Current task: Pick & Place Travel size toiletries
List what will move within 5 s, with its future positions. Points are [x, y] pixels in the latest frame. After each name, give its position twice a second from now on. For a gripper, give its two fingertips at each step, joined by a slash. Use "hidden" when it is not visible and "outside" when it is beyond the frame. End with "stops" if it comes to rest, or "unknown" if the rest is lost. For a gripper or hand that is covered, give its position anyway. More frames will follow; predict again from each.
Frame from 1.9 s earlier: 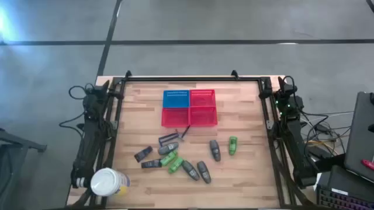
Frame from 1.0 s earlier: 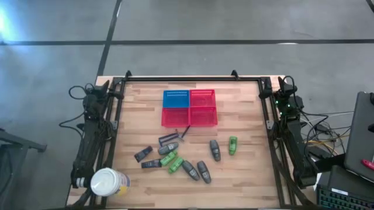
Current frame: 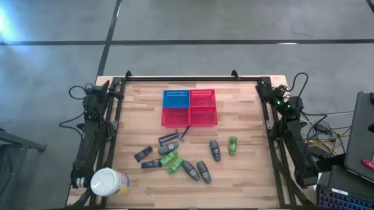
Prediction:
green bottle: [233, 145] [233, 145] [233, 145] [233, 145] [234, 146] [237, 145] [233, 141] [216, 107] [202, 95] [203, 98] [203, 101]
robot's right gripper: [258, 83]/[255, 86] [243, 98]/[245, 102] [237, 126]/[249, 127] [230, 140]/[242, 138] [227, 147]/[240, 146] [231, 149]/[238, 146] [227, 142]/[230, 141] [210, 110]/[212, 110] [206, 101]/[207, 98] [199, 95]/[203, 86] [199, 96]/[204, 85]

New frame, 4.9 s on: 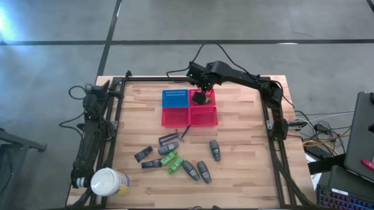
dark toiletry tube: [143, 154] [143, 154] [143, 154] [143, 154] [143, 154] hidden hidden hidden hidden hidden [174, 117]
robot's left gripper: [112, 82]/[115, 82] [108, 66]/[108, 65] [146, 91]/[148, 93] [144, 126]/[146, 131] [144, 143]/[147, 153] [147, 144]/[152, 154] [151, 148]/[152, 152] [158, 128]/[159, 132] [180, 108]/[180, 112] [182, 109]/[182, 116] [157, 128]/[155, 138]
robot's right gripper: [199, 96]/[204, 85] [199, 96]/[204, 86] [198, 95]/[204, 86] [202, 98]/[208, 87] [213, 99]/[219, 88] [222, 104]/[230, 93] [223, 106]/[231, 95] [221, 103]/[229, 92] [222, 102]/[231, 92] stops

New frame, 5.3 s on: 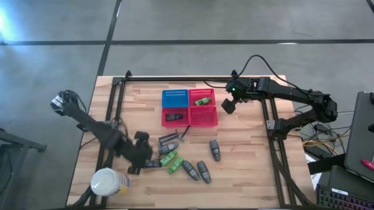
dark toiletry tube: [152, 164] [152, 164] [152, 164] [151, 162] [162, 124] [176, 115] [173, 122] stops
gray bottle: [215, 150] [215, 150] [215, 150] [215, 150] [215, 150] [215, 150] [215, 150] [215, 150] [215, 150] [212, 126] [207, 114]
robot's left gripper: [150, 152]/[148, 162] [144, 160]/[144, 170] [144, 161]/[145, 170] [143, 159]/[144, 164] [159, 122]/[160, 127] [171, 112]/[171, 117] [166, 109]/[166, 118] [160, 100]/[161, 110] [158, 102]/[158, 111] [156, 102]/[157, 111] [154, 104]/[157, 111]
robot's right gripper: [224, 102]/[233, 92] [224, 102]/[233, 92] [224, 102]/[233, 93] [225, 103]/[234, 93] [226, 104]/[235, 95] [225, 112]/[235, 104] [220, 135]/[230, 130] [209, 149]/[221, 144] [209, 151]/[218, 147] [202, 131]/[205, 125] [205, 116]/[204, 110]

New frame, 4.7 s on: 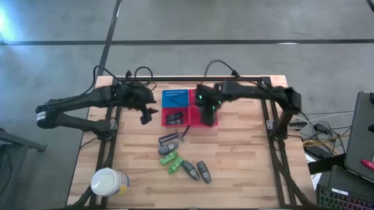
gray bottle: [210, 113] [204, 115] [203, 117] stops
gray bottle: [168, 148] [168, 148] [168, 148] [168, 148] [168, 148] [168, 148] [173, 149] [174, 149] [175, 149] [176, 149] [178, 138]
robot's left gripper: [155, 102]/[158, 110] [151, 106]/[155, 113] [149, 119]/[152, 126] [155, 130]/[156, 138] [159, 140]/[160, 148] [163, 146]/[165, 154] [166, 147]/[167, 155] [167, 145]/[169, 155] [170, 143]/[172, 154] [173, 145]/[174, 154] [173, 137]/[175, 145]
robot's right gripper: [204, 117]/[205, 110] [202, 119]/[201, 112] [200, 119]/[200, 108] [207, 129]/[213, 118] [221, 133]/[228, 122] [225, 135]/[232, 125] [217, 138]/[224, 127] [216, 138]/[222, 129] [216, 137]/[223, 128] [215, 137]/[223, 128] [204, 139]/[210, 133]

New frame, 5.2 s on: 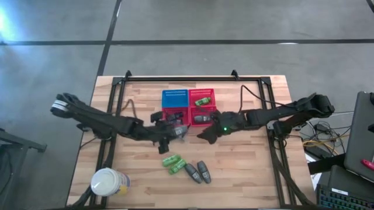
gray bottle: [178, 131] [182, 131] [186, 132] [188, 132] [189, 131] [197, 120] [201, 114] stops
robot's left gripper: [174, 127]/[176, 136] [180, 126]/[181, 136] [189, 127]/[190, 136] [189, 126]/[190, 136] [188, 126]/[189, 136] [175, 121]/[177, 133] [170, 122]/[173, 133] [168, 123]/[170, 134] [168, 130]/[169, 141] [162, 133]/[163, 144] [159, 135]/[161, 145]
robot's right gripper: [197, 135]/[202, 131] [193, 128]/[197, 126] [191, 131]/[195, 128] [192, 132]/[195, 130] [193, 130]/[194, 129] [198, 119]/[200, 119] [202, 109]/[205, 110] [203, 112]/[208, 112] [208, 110]/[216, 110] [214, 124]/[220, 121] [215, 130]/[220, 127]

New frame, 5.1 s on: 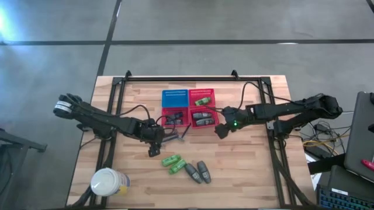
disposable razor: [169, 135] [169, 135] [169, 135] [169, 135] [169, 135] [169, 135] [169, 135] [169, 134] [173, 135] [174, 119] [175, 103]
robot's left gripper: [159, 135]/[161, 145] [160, 135]/[163, 146] [162, 130]/[164, 138] [164, 129]/[166, 136] [164, 131]/[165, 137] [162, 132]/[163, 137] [162, 132]/[163, 137] [163, 133]/[163, 135] [166, 134]/[166, 136] [168, 124]/[168, 126] [165, 99]/[165, 101]

